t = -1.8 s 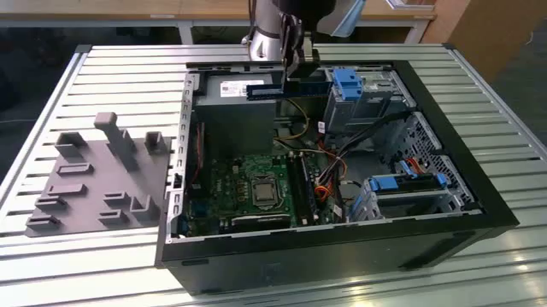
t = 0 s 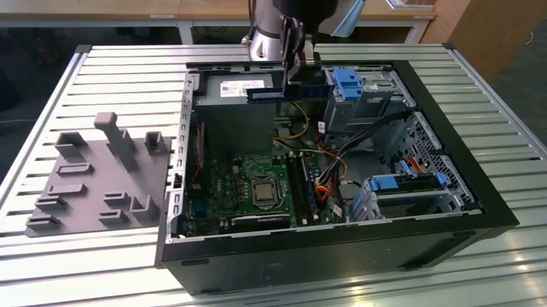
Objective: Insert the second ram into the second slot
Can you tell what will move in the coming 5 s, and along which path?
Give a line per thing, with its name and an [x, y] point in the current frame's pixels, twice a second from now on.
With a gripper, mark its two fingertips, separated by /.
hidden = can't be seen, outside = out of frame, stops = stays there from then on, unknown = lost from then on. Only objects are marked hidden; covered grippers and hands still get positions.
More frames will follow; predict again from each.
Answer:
blue RAM stick: [290, 94] [290, 95] [290, 96] [291, 99] [292, 103] [293, 105] [293, 106] stops
black robot gripper: [292, 94]/[291, 90] [292, 95]/[291, 91] [293, 96]/[292, 92] [293, 99]/[293, 96] [294, 103]/[293, 100] [294, 105]/[294, 101] [295, 106]/[294, 103] stops

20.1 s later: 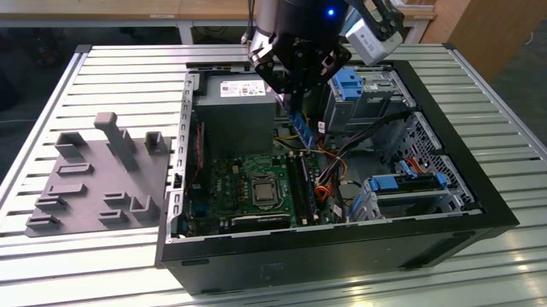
blue RAM stick: [294, 113] [294, 113] [294, 113] [294, 113] [294, 114] [294, 116] [295, 118] [296, 121] [297, 123] stops
black robot gripper: [291, 111]/[296, 109] [291, 111]/[297, 109] [291, 111]/[297, 110] [291, 112]/[297, 110] [291, 112]/[297, 112] [291, 114]/[297, 113] [292, 116]/[298, 115] [293, 118]/[299, 117] [293, 120]/[299, 120] stops

